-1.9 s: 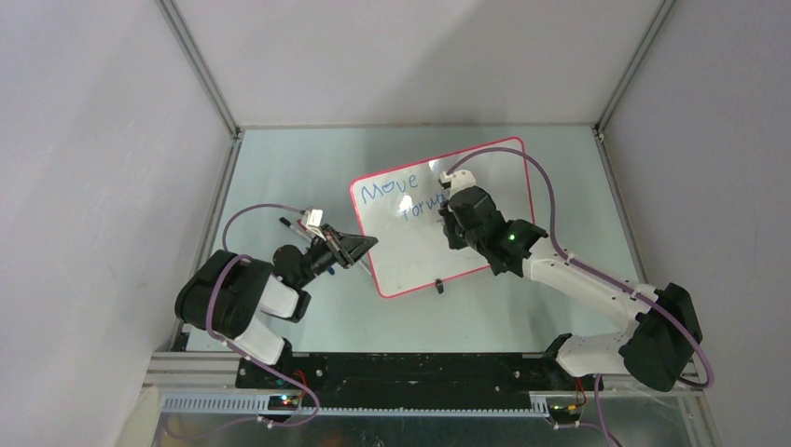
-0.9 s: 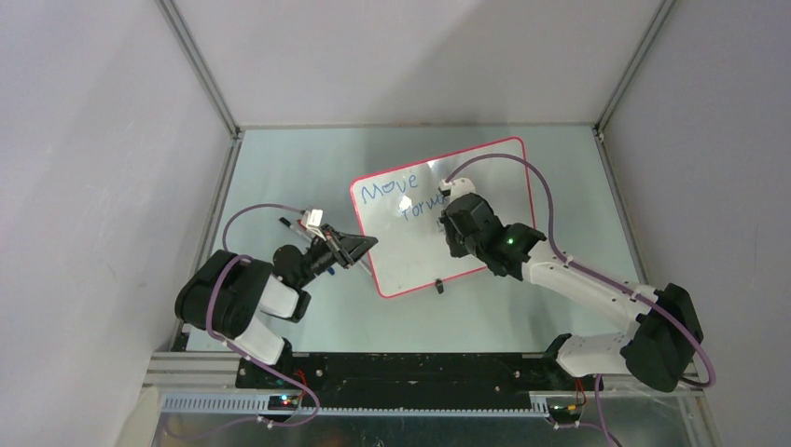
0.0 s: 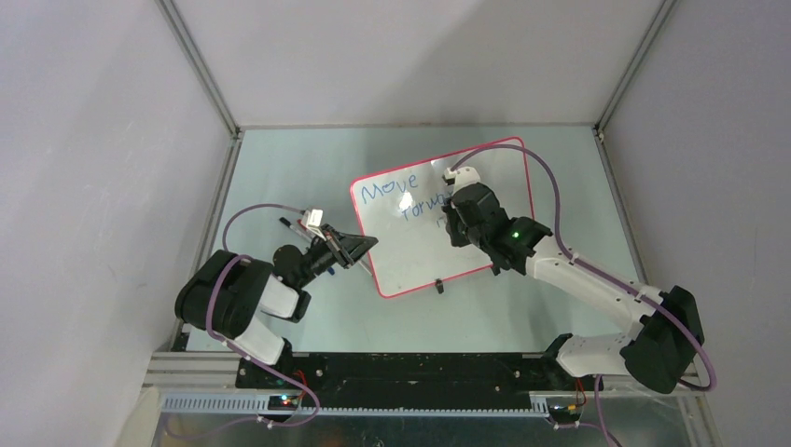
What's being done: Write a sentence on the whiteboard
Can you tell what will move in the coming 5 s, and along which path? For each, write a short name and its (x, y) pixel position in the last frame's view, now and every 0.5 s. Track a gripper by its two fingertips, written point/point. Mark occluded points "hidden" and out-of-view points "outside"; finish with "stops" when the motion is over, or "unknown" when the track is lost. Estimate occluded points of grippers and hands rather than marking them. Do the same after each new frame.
robot's right gripper: (449, 227)/(452, 226) (448, 228)/(450, 227) (448, 229)/(450, 228) (448, 230)/(451, 229) (449, 237)/(451, 236) (450, 244)/(453, 243) (450, 242)/(452, 241) (449, 237)/(452, 236) stops

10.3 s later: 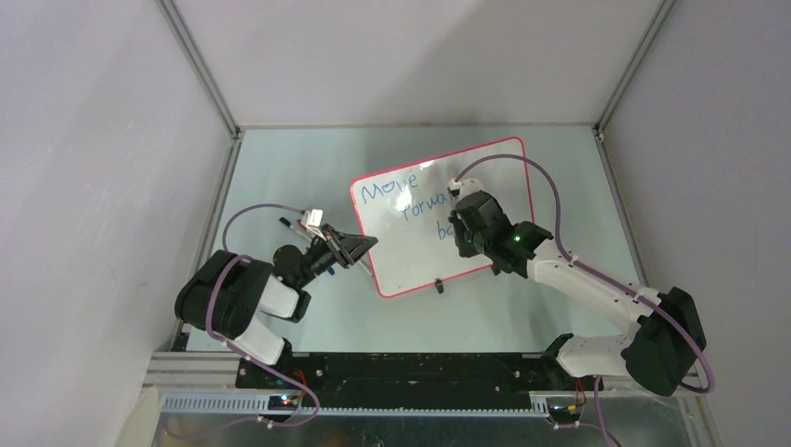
blue whiteboard marker: (456, 225) (459, 224) (459, 220) (459, 218) (460, 217) (462, 214) (464, 211) (465, 208) (466, 211) (470, 219) (479, 218)
robot's right gripper: (459, 240)/(462, 239) (463, 240)/(465, 239) (463, 235)/(466, 234) (461, 232)/(464, 232) (458, 234)/(461, 233) (462, 228)/(465, 227) (463, 222)/(466, 222) (465, 220)/(467, 219) (465, 221)/(468, 220) (471, 235)/(474, 235) (477, 228)/(480, 227)

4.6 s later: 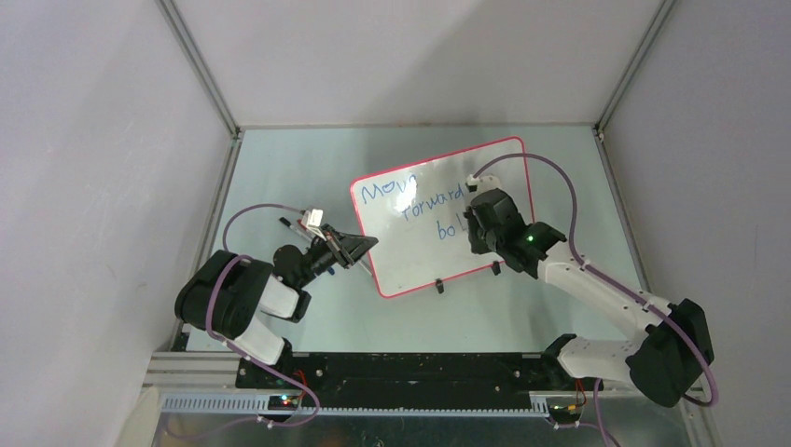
blue whiteboard marker: (471, 221) (482, 217) (483, 228) (480, 233) (476, 235) (476, 235) (478, 234) (482, 232) stops

